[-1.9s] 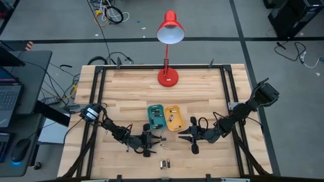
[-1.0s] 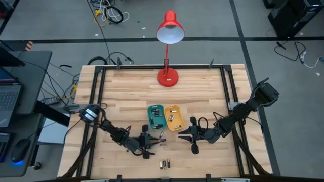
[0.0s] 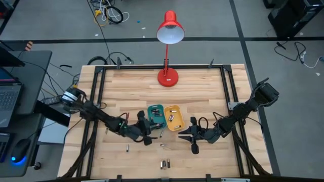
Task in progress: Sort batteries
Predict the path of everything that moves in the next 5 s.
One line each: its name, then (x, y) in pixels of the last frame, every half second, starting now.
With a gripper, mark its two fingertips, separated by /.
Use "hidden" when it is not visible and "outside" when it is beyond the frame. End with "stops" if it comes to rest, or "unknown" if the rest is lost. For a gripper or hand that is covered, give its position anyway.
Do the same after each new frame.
robot's left gripper: (157, 124)/(158, 126) (155, 121)/(157, 125) (150, 118)/(151, 123) (142, 117)/(143, 121) (140, 117)/(141, 121) (137, 115)/(138, 119) stops
robot's right gripper: (179, 137)/(179, 134) (180, 134)/(181, 131) (186, 133)/(186, 131) (185, 124)/(186, 122) (180, 124)/(181, 122) (180, 127)/(181, 125) (168, 140)/(169, 137) (163, 143)/(160, 141) (165, 138)/(162, 135) stops

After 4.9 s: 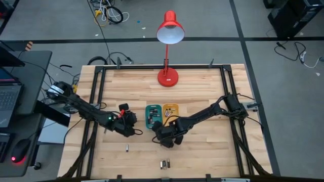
robot's left gripper: (136, 114)/(137, 118) (136, 114)/(137, 119) (136, 114)/(137, 118) (137, 114)/(138, 119) (137, 114)/(138, 119) (137, 116)/(138, 121) (137, 117)/(138, 121) (140, 118)/(141, 123) (142, 119)/(143, 124) (144, 121)/(145, 126) (142, 114)/(143, 119)
robot's right gripper: (164, 137)/(160, 135) (165, 138)/(164, 137) (165, 144)/(164, 144) (165, 141)/(164, 141) (171, 121)/(171, 121) (174, 118)/(173, 116) (185, 113)/(184, 107) (186, 120)/(185, 116) (178, 124)/(178, 122) (184, 134)/(184, 132) (174, 146)/(174, 143)

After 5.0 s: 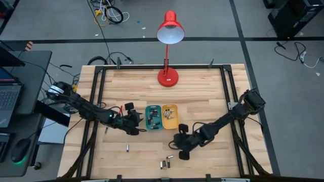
silver battery: (170, 157) (170, 157) (170, 157) (169, 150) (167, 143) (168, 134) (172, 124) stops
robot's right gripper: (174, 146)/(174, 143) (174, 157)/(174, 150) (172, 163)/(170, 155) (170, 157)/(170, 156) (167, 147)/(167, 146) (171, 129)/(171, 128) (171, 123)/(172, 120) (170, 138)/(172, 131) (174, 166)/(172, 151) (171, 171)/(170, 157) (169, 172)/(167, 158)

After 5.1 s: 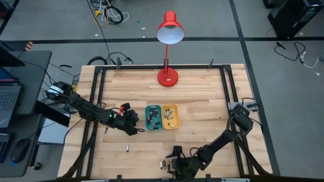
black battery: (169, 166) (169, 165) (176, 149) (167, 137) (158, 126) (151, 117) (151, 118) (151, 120) stops
robot's left gripper: (138, 115)/(139, 119) (138, 115)/(140, 119) (139, 114)/(140, 119) (139, 114)/(140, 119) (138, 113)/(140, 117) (138, 114)/(139, 118) (135, 117)/(135, 121) (126, 126)/(127, 131) (108, 123)/(111, 126) (103, 128)/(106, 131) (105, 130)/(108, 132)
robot's right gripper: (170, 172)/(169, 159) (170, 169)/(170, 161) (176, 153)/(175, 145) (171, 141)/(171, 133) (154, 126)/(154, 117) (153, 120)/(153, 111) (153, 122)/(154, 113) (157, 131)/(156, 123) (157, 133)/(156, 125) (158, 134)/(157, 126) (159, 136)/(158, 128)

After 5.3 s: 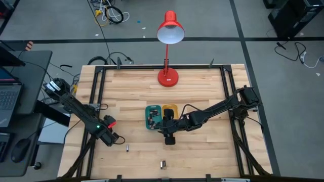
robot's left gripper: (109, 130)/(109, 131) (113, 128)/(114, 129) (132, 124)/(133, 125) (154, 119)/(154, 119) (165, 116)/(165, 116) (169, 112)/(170, 114) (169, 111)/(169, 116) (164, 126)/(163, 132) (163, 131)/(161, 136) (159, 137)/(158, 142) (155, 147)/(155, 153)
robot's right gripper: (158, 132)/(158, 124) (158, 134)/(158, 128) (170, 122)/(173, 115) (183, 126)/(186, 119) (191, 128)/(195, 122) (192, 126)/(195, 121) (188, 132)/(192, 126) (183, 138)/(187, 130) (183, 141)/(186, 132) (177, 147)/(179, 137) (171, 160)/(171, 150)

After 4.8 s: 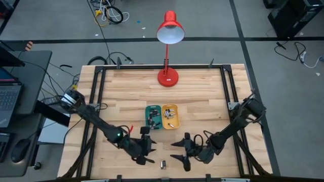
black battery: (165, 165) (165, 165) (165, 165) (165, 165) (165, 165) (164, 163) (163, 161) (161, 158) (158, 156) (157, 153) (156, 153)
silver battery: (161, 165) (161, 165) (161, 165) (161, 165) (161, 165) (161, 165) (159, 168) (155, 172) (151, 177) (149, 178) (149, 178)
robot's left gripper: (157, 143)/(156, 149) (155, 152)/(155, 158) (156, 155)/(156, 161) (157, 156)/(157, 162) (158, 156)/(157, 161) (158, 155)/(157, 161) (158, 156)/(157, 161) (158, 156)/(158, 161) (156, 152)/(155, 158) (144, 166)/(142, 171) (147, 178)/outside
robot's right gripper: (171, 155)/(172, 146) (167, 160)/(169, 152) (165, 173)/(165, 164) (165, 170)/(166, 158) (166, 171)/(165, 156) (166, 170)/(164, 157) (164, 165)/(163, 158) (162, 162)/(162, 155) (162, 159)/(162, 156) (161, 156)/(161, 155) (160, 152)/(160, 152)

